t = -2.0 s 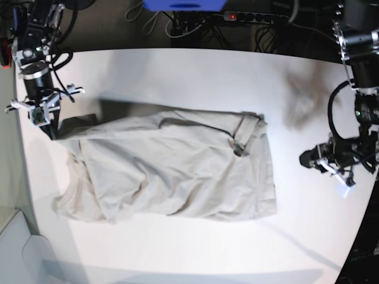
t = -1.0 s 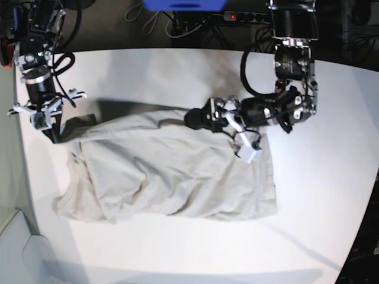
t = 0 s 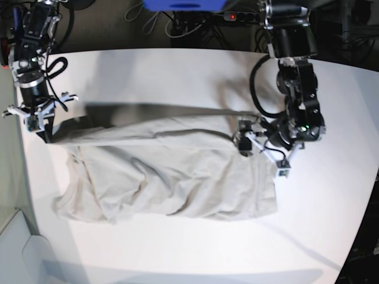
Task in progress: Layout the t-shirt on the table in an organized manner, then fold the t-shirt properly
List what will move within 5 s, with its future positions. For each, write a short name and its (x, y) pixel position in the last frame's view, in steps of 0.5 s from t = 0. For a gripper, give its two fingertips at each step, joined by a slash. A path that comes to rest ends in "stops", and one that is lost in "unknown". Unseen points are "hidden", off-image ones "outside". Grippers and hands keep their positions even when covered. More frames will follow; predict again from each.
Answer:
light grey t-shirt: (168, 168) (161, 163) stops
robot's left gripper: (270, 143)/(237, 141) (311, 157)/(280, 161) (238, 136)/(204, 135) (233, 135)/(202, 129) (240, 136)/(212, 135) (239, 131)/(214, 129) (237, 137)/(214, 135) (234, 138)/(213, 136) (231, 137)/(217, 137) (236, 149)/(232, 149) (250, 155)/(249, 155)
robot's right gripper: (51, 142)/(50, 143) (42, 141)/(41, 141) (45, 141)/(43, 141) (45, 141)/(43, 141) (45, 141)/(43, 141) (45, 140)/(43, 140) (45, 140)/(44, 140) (45, 140)/(44, 141) (45, 140)/(44, 141) (45, 142)/(44, 142) (42, 147)/(41, 147)

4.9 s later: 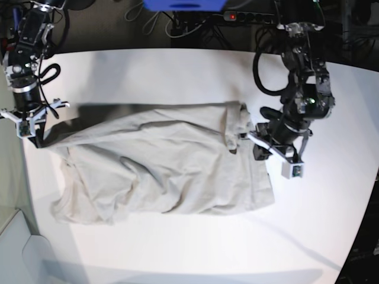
light grey t-shirt: (160, 162) (160, 162) (160, 162) (160, 162) (160, 162) (160, 162) (154, 174) (152, 212) (150, 234) (149, 241) (148, 248)
robot's left gripper: (255, 157)/(255, 157) (247, 141)/(231, 141) (238, 138)/(221, 138) (236, 140)/(219, 140) (233, 136)/(215, 135) (227, 137)/(221, 136) (251, 168)/(250, 168) (285, 245)/(284, 245) outside outside outside
robot's right gripper: (42, 147)/(40, 147) (43, 146)/(41, 147) (43, 146)/(42, 146) (43, 146)/(42, 146) (43, 146)/(42, 146) (43, 145)/(42, 145) (41, 149)/(40, 149) outside outside outside outside

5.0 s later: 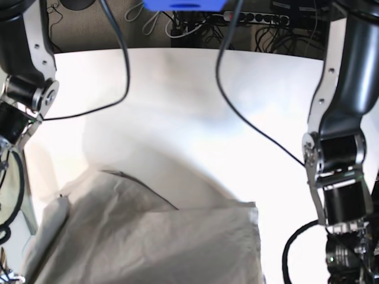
light grey t-shirt: (148, 248) (154, 218) (160, 188) (164, 173) (163, 170) (162, 153) (160, 136) (163, 133) (166, 129) stops
robot's left gripper: outside outside (267, 212)/(267, 212) (272, 125)/(272, 125) (294, 147)/(294, 147) (275, 98)/(274, 98) (261, 80)/(260, 80) (288, 80)/(274, 74) (294, 82)/(279, 74) (285, 145)/(270, 143) (238, 148)/(223, 146)
robot's right gripper: outside (12, 274)/(10, 275) (59, 178)/(57, 179) (79, 115)/(77, 115) (18, 136)/(17, 136) (67, 83)/(66, 83) (76, 48)/(75, 49) (80, 45)/(75, 46) (73, 72)/(58, 74) (66, 124)/(43, 131) (55, 150)/(35, 154)

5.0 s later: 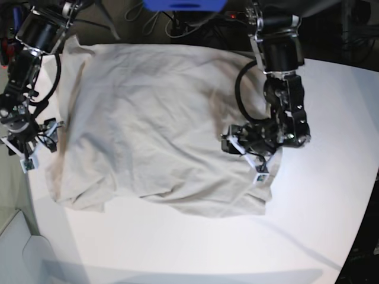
light grey t-shirt: (167, 128) (187, 122) (196, 121) (198, 121) (198, 121) (198, 121) (186, 121) (181, 121) stops
robot's left gripper: (238, 148)/(223, 146) (301, 133)/(287, 133) (320, 126)/(306, 127) (318, 123)/(303, 124) (318, 123)/(303, 124) (318, 122)/(303, 123) (315, 119)/(301, 120) (307, 119)/(292, 120) (311, 119)/(297, 120) (302, 146)/(289, 149) (255, 143)/(241, 143)
robot's right gripper: (55, 150)/(35, 154) (58, 180)/(38, 183) (84, 183)/(65, 189) (89, 191)/(72, 194) (91, 180)/(74, 183) (90, 177)/(86, 177) (57, 198)/(55, 198) (53, 189)/(51, 190) (49, 134)/(48, 135) (57, 108)/(56, 108) (66, 88)/(57, 94)

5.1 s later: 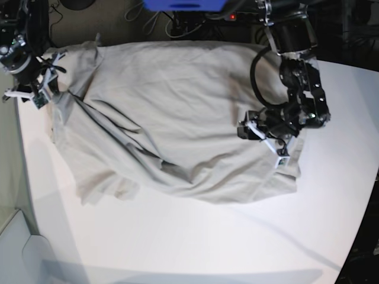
light grey t-shirt: (181, 119) (181, 119) (181, 119) (181, 119) (181, 119) (180, 120) (180, 120) (181, 121) (181, 122) (185, 121) (190, 120)
robot's left gripper: (255, 136)/(240, 135) (279, 129)/(265, 128) (277, 129)/(262, 128) (276, 127)/(261, 126) (275, 126)/(261, 125) (275, 125)/(261, 124) (275, 125)/(261, 124) (275, 124)/(261, 123) (276, 121)/(262, 119) (298, 119)/(284, 117) (313, 115)/(299, 115)
robot's right gripper: (59, 94)/(49, 100) (52, 171)/(42, 175) (102, 193)/(102, 194) (119, 180)/(118, 180) (151, 194)/(151, 194) (107, 207)/(106, 207) (105, 172)/(105, 173) (114, 188)/(114, 188) (79, 236)/(79, 236) (92, 186)/(91, 186) (99, 172)/(99, 172)

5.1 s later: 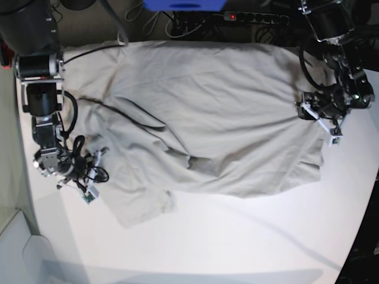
light grey t-shirt: (191, 120) (192, 120) (191, 120) (192, 120) (193, 121) (195, 122) (200, 122) stops
robot's left gripper: (314, 114)/(300, 114) (314, 114)/(300, 113) (314, 113)/(300, 113) (311, 113)/(297, 113) (311, 112)/(297, 112) (325, 107)/(311, 108) (340, 112)/(327, 114) (348, 112)/(335, 114) (347, 119)/(334, 121) (324, 132)/(311, 133) (321, 113)/(307, 114)
robot's right gripper: (104, 174)/(103, 174) (87, 219)/(87, 219) (99, 186)/(98, 187) (96, 170)/(95, 171) (115, 206)/(114, 206) (90, 199)/(89, 199) (101, 172)/(101, 172) (103, 170)/(102, 170) (114, 192)/(114, 192) (87, 227)/(86, 227) (96, 200)/(95, 200)

